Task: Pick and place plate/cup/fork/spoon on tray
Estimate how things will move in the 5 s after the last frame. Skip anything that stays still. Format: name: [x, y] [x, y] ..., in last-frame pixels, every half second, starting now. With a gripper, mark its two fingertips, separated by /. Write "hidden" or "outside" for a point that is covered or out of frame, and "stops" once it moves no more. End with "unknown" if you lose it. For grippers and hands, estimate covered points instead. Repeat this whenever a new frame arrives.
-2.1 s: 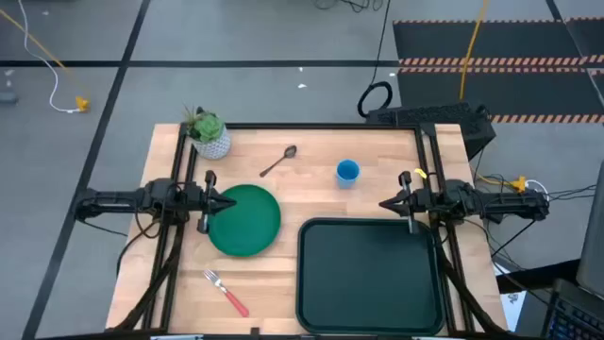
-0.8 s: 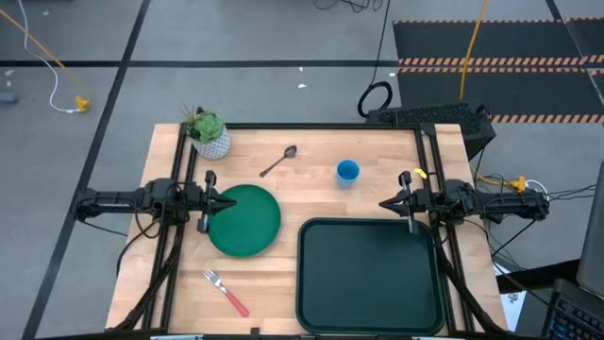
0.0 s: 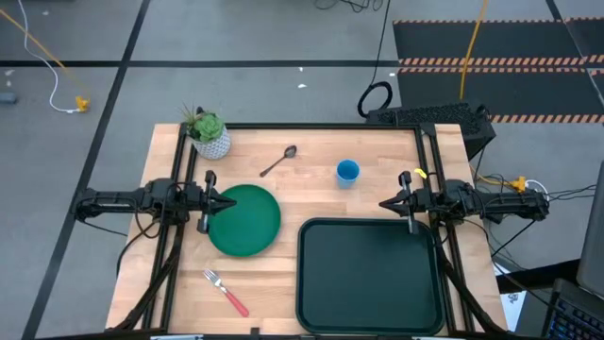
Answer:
robot's left gripper: [236, 203]/[236, 204] [236, 203]/[236, 204] [236, 202]/[236, 204] [236, 202]/[236, 204] [223, 188]/[222, 190] [207, 165]/[207, 167] [216, 151]/[216, 153] [247, 162]/[247, 164] [263, 175]/[263, 177] [270, 198]/[270, 199] [270, 201]/[270, 202]
robot's right gripper: [380, 203]/[380, 203] [380, 203]/[380, 203] [380, 203]/[380, 203] [380, 203]/[380, 203] [380, 203]/[380, 203] [382, 201]/[382, 201] [385, 199]/[385, 199] [385, 199]/[385, 199] [383, 200]/[383, 200] [398, 163]/[398, 163] [361, 157]/[361, 157]

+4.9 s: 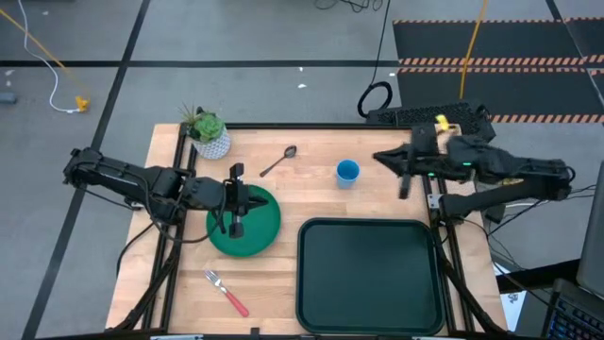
blue cup: [347, 174] [347, 174] hidden hidden hidden hidden hidden hidden [410, 229] hidden hidden
robot's right gripper: [372, 155]/[372, 155] [341, 162]/[342, 161] [337, 173]/[341, 162] [341, 177]/[345, 166] [352, 179]/[352, 179] [368, 204]/[368, 204] [390, 231]/[390, 231] [400, 236]/[400, 236] [402, 237]/[402, 237] [409, 239]/[409, 239] [412, 240]/[415, 238]

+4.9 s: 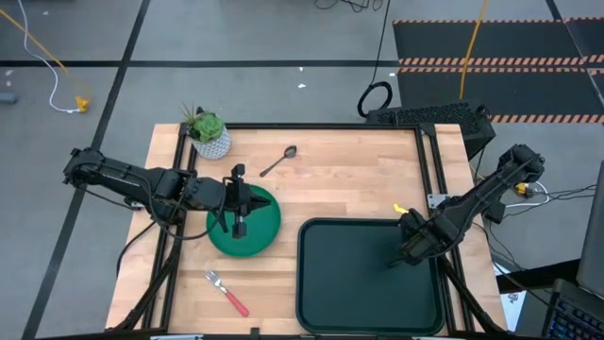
green plate: [243, 220] [243, 220] [243, 220] [243, 220] [243, 220] [243, 220] [243, 220] [243, 220] [243, 220] [247, 221] [264, 229]
robot's left gripper: [272, 201]/[272, 203] [278, 206]/[279, 207] [275, 242]/[273, 254] [266, 253]/[265, 270] [261, 250]/[262, 267] [260, 248]/[262, 265] [260, 248]/[263, 265] [256, 248]/[257, 264] [251, 252]/[252, 262] [246, 254]/[246, 257] [259, 263]/[259, 264]
robot's right gripper: [412, 240]/[414, 239] [409, 236]/[416, 231] [399, 228]/[407, 221] [395, 227]/[402, 218] [375, 233]/[381, 225] [388, 229]/[390, 227] [366, 235]/[367, 234] [341, 258]/[341, 256] stops

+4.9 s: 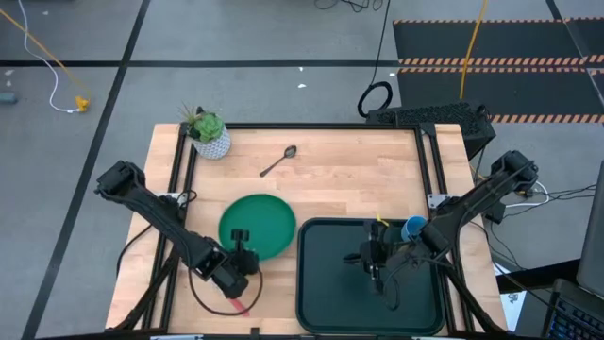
green plate: [257, 229] [291, 231] [328, 260] [366, 289] [373, 286] [379, 284] stops
robot's left gripper: [255, 262]/[255, 262] [274, 268]/[274, 268] [306, 278]/[306, 279] [335, 313]/[335, 314] [347, 308]/[347, 308] [350, 308]/[350, 309] [355, 301]/[350, 305] [356, 287]/[350, 296] [316, 254]/[315, 262] [291, 205]/[292, 211] [271, 187]/[274, 193]
robot's right gripper: [344, 261]/[343, 259] [360, 256]/[360, 254] [377, 249]/[377, 248] [379, 251]/[380, 249] [379, 252]/[380, 250] [379, 252]/[380, 250] [379, 252]/[380, 250] [379, 253]/[379, 251] [377, 256]/[377, 254] [377, 256]/[377, 254] [375, 262]/[375, 260]

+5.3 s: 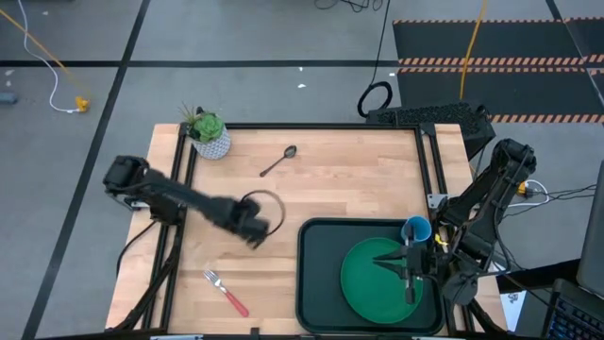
fork with red handle: [226, 293] [226, 293] [226, 293] [235, 286] [225, 267] [224, 263] [225, 261] [226, 258] [238, 254] [266, 246] [308, 245]
robot's left gripper: [243, 223]/[248, 228] [221, 275]/[227, 277] [218, 296]/[224, 296] [226, 284]/[233, 284] [223, 270]/[229, 269] [224, 263]/[231, 262] [218, 258]/[224, 257] [221, 254]/[227, 254] [238, 248]/[240, 248] [268, 238]/[270, 239] [315, 240]/[316, 242]
robot's right gripper: [375, 261]/[375, 259] [367, 247]/[367, 246] [354, 240]/[354, 239] stops

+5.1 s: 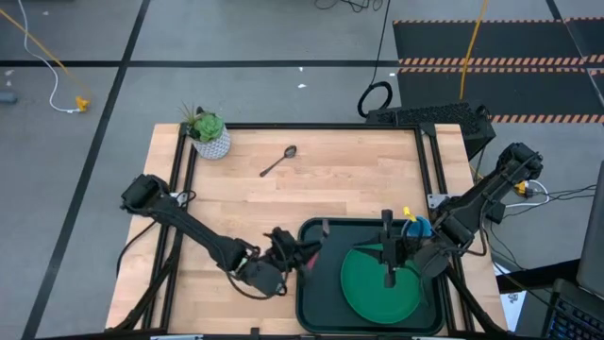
fork with red handle: [317, 246] [320, 237] [321, 234] [322, 236] [322, 243] [321, 260] [320, 270] [320, 270] [319, 269] [314, 264] [312, 260]
robot's left gripper: [320, 242]/[322, 244] [324, 231]/[326, 232] [321, 225]/[323, 226] [322, 226]/[323, 228] [304, 240]/[311, 251] [305, 273]/[312, 295] [307, 277]/[313, 297] [314, 275]/[319, 295] [317, 282]/[318, 284] [306, 276]/[307, 278] [306, 277]/[307, 279]
robot's right gripper: [355, 246]/[355, 244] [340, 254]/[341, 247] [315, 245]/[321, 227] [315, 238]/[316, 234] [322, 240]/[322, 239] [320, 274]/[319, 272] [312, 280]/[311, 279] [311, 281]/[311, 280] [311, 279]/[310, 277] [329, 274]/[329, 260] [332, 261]/[327, 255]

